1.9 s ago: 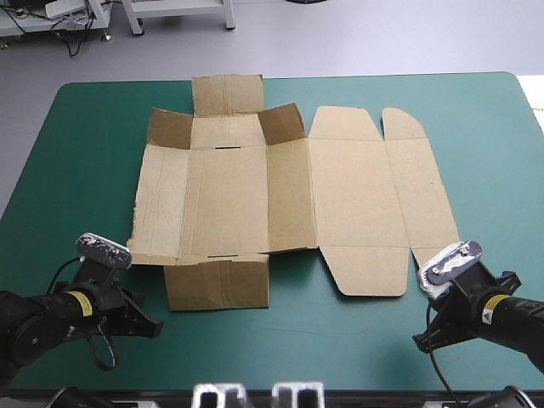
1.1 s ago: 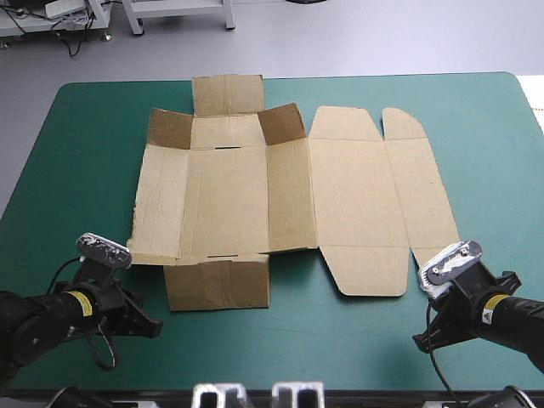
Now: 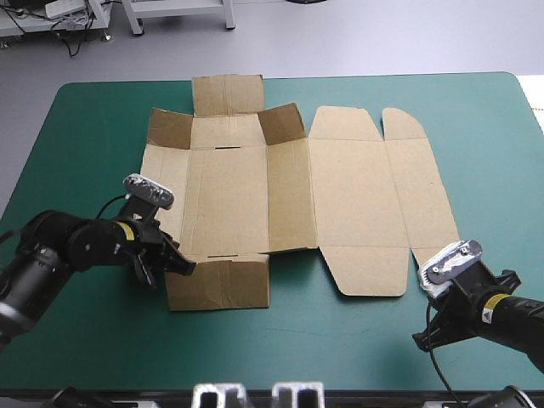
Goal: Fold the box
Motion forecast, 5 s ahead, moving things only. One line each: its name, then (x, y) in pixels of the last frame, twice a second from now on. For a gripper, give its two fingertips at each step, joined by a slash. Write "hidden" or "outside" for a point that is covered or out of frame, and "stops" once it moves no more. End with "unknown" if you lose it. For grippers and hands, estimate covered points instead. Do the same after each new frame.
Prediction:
brown cardboard box: (287, 194) (287, 194) (287, 194) (287, 194) (288, 194) (291, 195) (302, 201) (303, 225) (279, 260) stops
left gripper: (177, 243)/(178, 247) (122, 207)/(122, 215) (129, 205)/(129, 212) (138, 216)/(135, 225) (160, 212)/(151, 220) (178, 209)/(169, 215) (184, 199)/(180, 201) (189, 167)/(186, 167) (208, 148)/(207, 146) (221, 153)/(220, 150) (230, 160)/(230, 157)
right gripper: (431, 302)/(434, 297) (431, 302)/(434, 297) (427, 299)/(430, 294) (426, 300)/(429, 295) (426, 304)/(430, 299) (427, 307)/(430, 302) (424, 299)/(427, 294) (418, 254)/(422, 248) (410, 166)/(414, 159) (391, 105)/(394, 98) (394, 103)/(395, 97)

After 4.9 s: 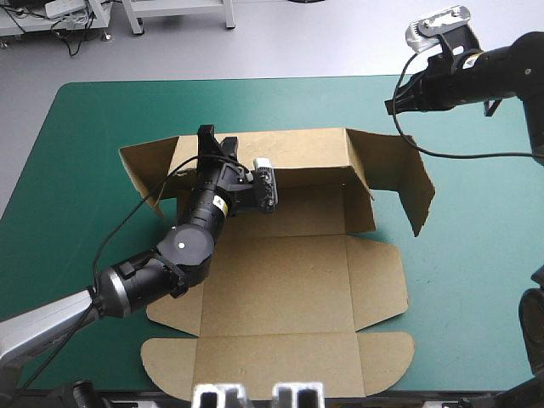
brown cardboard box: (276, 262) (270, 262) (268, 269) (264, 271) (259, 273) (258, 274) (259, 273) (260, 272) (261, 275) (263, 280) (276, 278)
left gripper: (231, 160)/(231, 156) (226, 161)/(226, 158) (231, 163)/(231, 160) (233, 164)/(233, 161) (236, 166)/(236, 163) (238, 167)/(238, 163) (240, 166)/(240, 162) (243, 164)/(243, 161) (242, 169)/(242, 165) (243, 175)/(243, 170) (252, 196)/(251, 178)
right gripper: (397, 99)/(399, 94) (379, 118)/(379, 112) (370, 150)/(369, 144) (361, 196)/(359, 191) (351, 221)/(351, 215) (339, 231)/(352, 213) (331, 228)/(352, 206) (327, 215)/(346, 200) (328, 207)/(342, 196) (329, 199)/(335, 194) (334, 193)/(339, 189)

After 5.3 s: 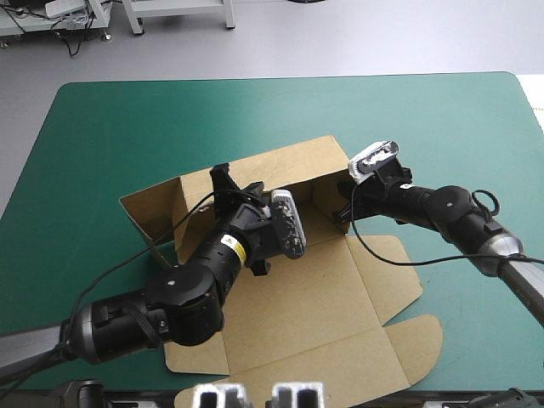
brown cardboard box: (286, 277) (311, 276) (323, 274) (325, 265) (325, 255) (325, 255) (323, 255) (324, 246) (342, 224) (366, 200) (372, 193)
left gripper: (259, 211)/(258, 184) (165, 174)/(162, 153) (128, 188)/(124, 172) (124, 200)/(119, 186) (124, 205)/(119, 192) (118, 217)/(113, 202) (114, 228)/(110, 213) (116, 219)/(112, 205) (146, 209)/(142, 196) (185, 200)/(182, 190) (233, 192)/(233, 187)
right gripper: (337, 188)/(342, 184) (373, 184)/(376, 181) (380, 178)/(384, 176) (372, 158)/(382, 161) (363, 137)/(380, 144) (359, 149)/(378, 151) (344, 179)/(365, 173) (350, 156)/(358, 153) (379, 132)/(384, 129) (417, 108)/(422, 105) (427, 103)/(431, 100)

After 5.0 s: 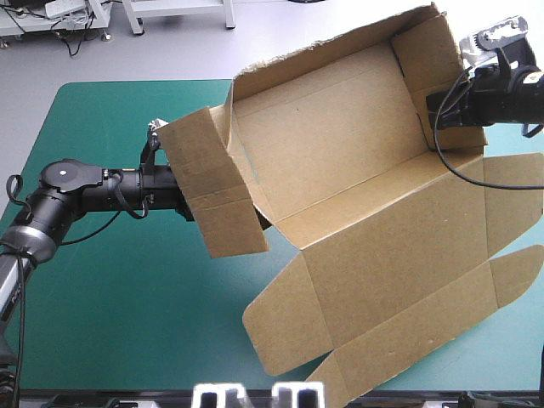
brown cardboard box: (372, 193) (376, 190) (350, 177) (345, 197) (331, 200) (334, 199) (297, 211) (297, 235) (296, 253) (305, 256) (300, 262)
left gripper: (235, 192)/(235, 187) (225, 161)/(224, 156) (223, 155)/(222, 150) (226, 153)/(225, 146) (235, 145)/(224, 159) (241, 136)/(219, 152) (230, 135)/(209, 146) (217, 167)/(208, 167) (214, 185)/(208, 186) (219, 184)/(214, 185) (230, 183)/(226, 183)
right gripper: (427, 103)/(431, 100) (429, 101)/(433, 99) (409, 91)/(413, 89) (388, 95)/(392, 93) (374, 98)/(378, 96) (370, 97)/(375, 96) (348, 125)/(352, 123) (341, 152)/(347, 150) (339, 167)/(344, 165) (350, 174)/(355, 173) (356, 189)/(361, 188)

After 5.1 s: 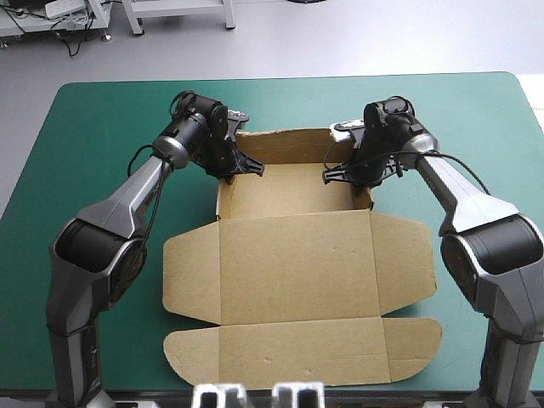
brown cardboard box: (299, 263) (296, 259) (295, 258) (295, 258) (295, 258) (295, 258) (320, 267) (378, 227) (459, 202) (472, 201) (470, 195)
left gripper: (231, 183)/(227, 183) (236, 177)/(224, 176) (242, 175)/(218, 172) (190, 209)/(172, 210) (140, 247)/(129, 252) (123, 288)/(117, 293) (117, 289)/(113, 295) stops
right gripper: (356, 190)/(361, 190) (345, 192)/(364, 187) (329, 192)/(373, 178) (342, 177)/(379, 166) (354, 165)/(384, 155) (343, 181)/(376, 168) (345, 184)/(360, 178) (407, 137)/(413, 135) (521, 140)/(527, 140) (523, 143)/(542, 144) outside

